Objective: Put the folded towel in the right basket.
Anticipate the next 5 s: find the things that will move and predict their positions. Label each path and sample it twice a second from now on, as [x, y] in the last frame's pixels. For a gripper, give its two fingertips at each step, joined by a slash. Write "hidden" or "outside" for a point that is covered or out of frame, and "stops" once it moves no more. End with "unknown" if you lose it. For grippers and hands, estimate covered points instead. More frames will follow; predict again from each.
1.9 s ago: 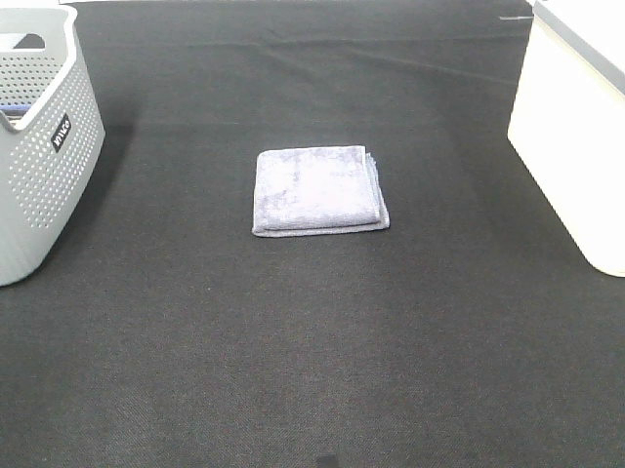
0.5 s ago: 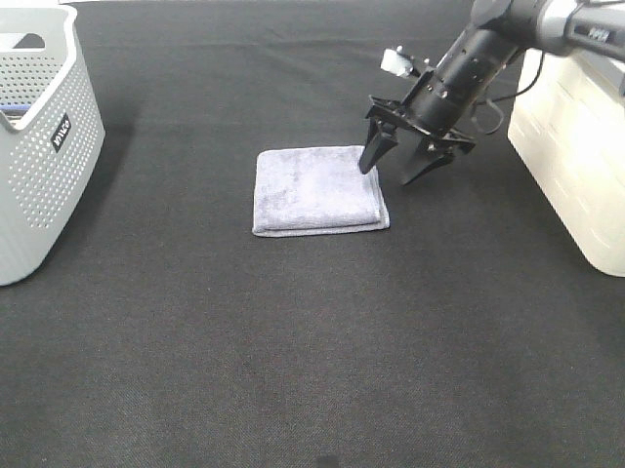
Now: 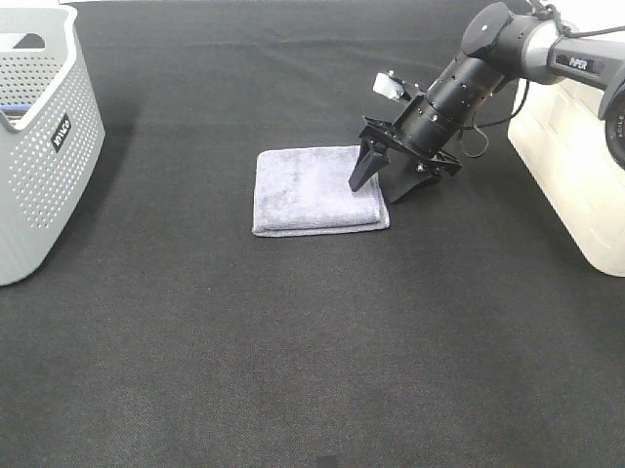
folded lavender towel: [318, 191] [316, 191] [344, 154] [396, 60] [504, 9] hidden hidden hidden hidden hidden hidden
black robot gripper: [353, 190]/[392, 202] [345, 199]/[354, 202] [354, 137]/[359, 139] outside outside outside outside outside outside outside outside

